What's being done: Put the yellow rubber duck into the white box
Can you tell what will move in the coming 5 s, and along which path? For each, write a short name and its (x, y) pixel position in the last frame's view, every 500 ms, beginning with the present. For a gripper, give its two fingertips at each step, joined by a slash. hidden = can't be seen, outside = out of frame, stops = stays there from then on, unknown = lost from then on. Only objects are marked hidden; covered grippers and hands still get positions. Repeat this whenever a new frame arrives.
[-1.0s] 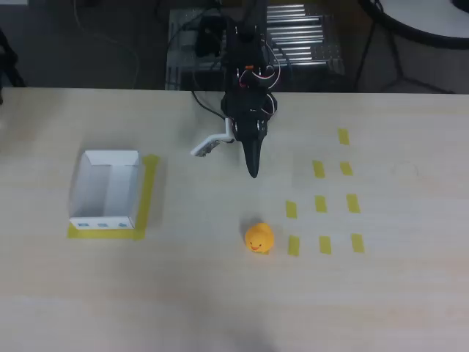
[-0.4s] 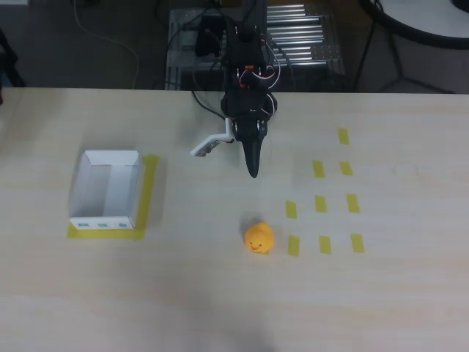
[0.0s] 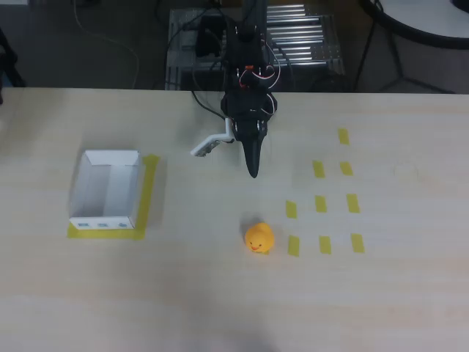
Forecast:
gripper: (253, 179)/(253, 179) (253, 179)/(253, 179) (253, 179)/(253, 179) (253, 179)/(253, 179) (253, 179)/(253, 179) (253, 179)/(253, 179) (234, 172)/(234, 173) (244, 193)/(261, 212) (250, 217)/(275, 239) (246, 230)/(274, 251) (246, 235)/(252, 240)

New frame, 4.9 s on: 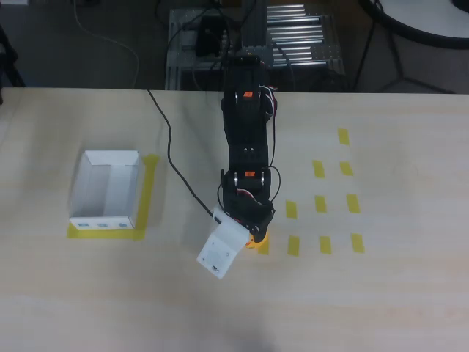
yellow rubber duck: (254, 235) (242, 231) (187, 210) (131, 189) (101, 177) (104, 180) (106, 188) (107, 193) stops
gripper: (246, 235)/(252, 240) (238, 233)/(242, 238) (153, 120)/(149, 119) (84, 154)/(77, 154) (101, 174)/(96, 177) (100, 175)/(96, 178) (100, 175)/(88, 185) (97, 156)/(93, 156) (235, 151)/(235, 151) (246, 173)/(246, 173) (246, 173)/(246, 173)

